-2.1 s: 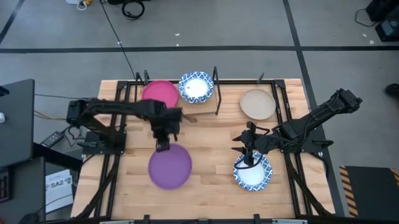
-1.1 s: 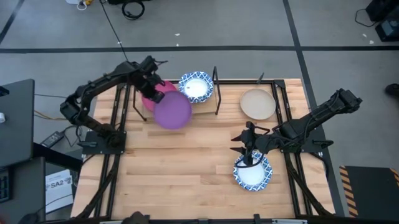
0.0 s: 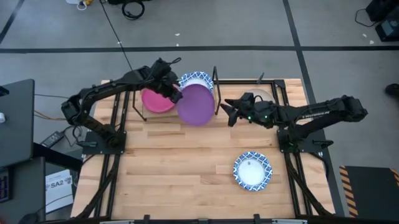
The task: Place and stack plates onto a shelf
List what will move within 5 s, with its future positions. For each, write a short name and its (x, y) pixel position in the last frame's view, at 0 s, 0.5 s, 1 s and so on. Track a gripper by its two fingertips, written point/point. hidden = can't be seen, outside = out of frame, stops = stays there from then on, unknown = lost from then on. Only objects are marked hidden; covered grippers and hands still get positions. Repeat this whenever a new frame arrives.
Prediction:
purple plate: (196, 105) (202, 105) (195, 95) (179, 89) (162, 85) (160, 88) (160, 93) stops
robot's left gripper: (182, 97)/(182, 97) (188, 99)/(188, 99) (181, 93)/(181, 93) (153, 81)/(153, 81) (144, 81)/(145, 81) (144, 82)/(144, 82) (145, 86)/(145, 86) (145, 86)/(145, 86) (144, 86)/(147, 87) (143, 84)/(149, 87) (151, 80)/(157, 83)

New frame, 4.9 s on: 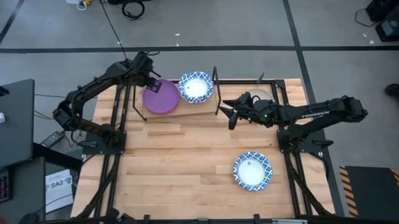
robot's left gripper: (148, 80)/(153, 83) (166, 82)/(170, 87) (183, 102)/(185, 108) (187, 115)/(188, 121) (188, 118)/(189, 125) stops
robot's right gripper: (219, 106)/(223, 101) (223, 104)/(227, 98) (239, 100)/(243, 95) (249, 108)/(254, 102) (250, 115)/(255, 110) (246, 115)/(250, 110) (244, 115)/(249, 110) (246, 116)/(250, 112) (248, 114)/(249, 113) (249, 111)/(249, 111) (248, 106)/(248, 105)

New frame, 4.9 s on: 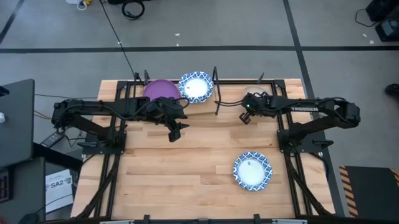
beige plate: (257, 100) (253, 92) (244, 93) (237, 108) (229, 125) (219, 140) (208, 142) (204, 138) (203, 139) stops
robot's left gripper: (188, 118)/(189, 125) (188, 118)/(189, 125) (187, 118)/(189, 125) (187, 118)/(189, 125) (187, 119)/(189, 125) (189, 129)/(188, 136) (190, 136)/(187, 143) (189, 140)/(185, 147) (187, 144)/(185, 147) stops
robot's right gripper: (249, 107)/(249, 107) (247, 101)/(247, 101) (238, 104)/(239, 104) (236, 121)/(236, 121) (236, 142)/(236, 141) (227, 157)/(226, 156) (219, 159)/(219, 158) (215, 153)/(214, 152) (214, 153)/(214, 152) (214, 153)/(213, 151) (214, 153)/(212, 149)

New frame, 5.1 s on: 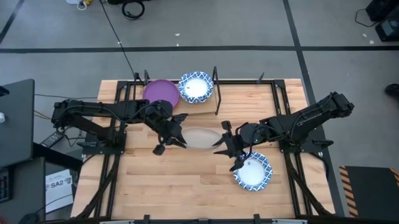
beige plate: (201, 139) (200, 138) (198, 135) (199, 131) (200, 120) (189, 90) (173, 71) (165, 72) (162, 80) (160, 84) (160, 86)
robot's left gripper: (187, 144)/(186, 146) (187, 144)/(186, 145) (187, 144)/(186, 145) (187, 144)/(186, 145) (192, 137)/(191, 138) (191, 108)/(191, 108) (176, 86)/(176, 86) (174, 86)/(174, 86) (174, 91)/(174, 91) stops
robot's right gripper: (214, 154)/(212, 148) (215, 157)/(211, 145) (221, 153)/(217, 141) (243, 145)/(240, 133) (248, 145)/(246, 134) (246, 148)/(245, 137) stops

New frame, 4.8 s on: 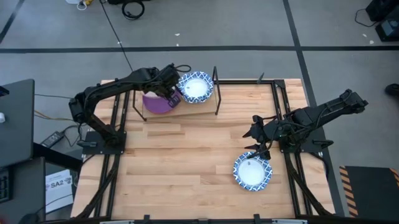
beige plate: (160, 85) (159, 87) (160, 90) (160, 93) stops
robot's left gripper: (172, 93)/(172, 93) (173, 97)/(173, 97) (174, 100)/(174, 100) (172, 98)/(175, 102) (171, 97)/(174, 102) (177, 114)/(180, 120) (190, 138)/(191, 145) (194, 146)/(194, 154) (194, 147)/(194, 154) (183, 146)/(184, 154) (179, 149)/(180, 156)
robot's right gripper: (245, 148)/(243, 138) (244, 148)/(243, 138) (244, 149)/(243, 138) (245, 149)/(243, 139) (245, 149)/(243, 139) (245, 149)/(243, 139) (244, 153)/(242, 143) (242, 160)/(239, 150) (242, 163)/(238, 153) (242, 162)/(239, 154) (240, 158)/(240, 156)

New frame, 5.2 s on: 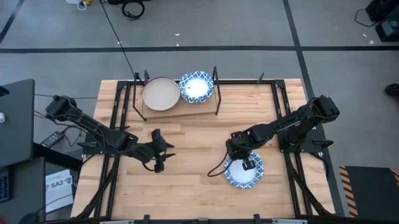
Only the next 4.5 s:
blue patterned paper plate: (244, 169) (225, 161) (200, 130) (195, 80) (193, 78) (194, 80) (195, 83) (196, 85) stops
robot's right gripper: (237, 157)/(237, 156) (223, 149)/(223, 149) (202, 114)/(202, 114) (202, 67)/(202, 67) (200, 65)/(200, 65) (202, 70)/(202, 70) (203, 73)/(203, 72) (203, 75)/(205, 73) (206, 75)/(209, 69) (201, 65)/(205, 60)

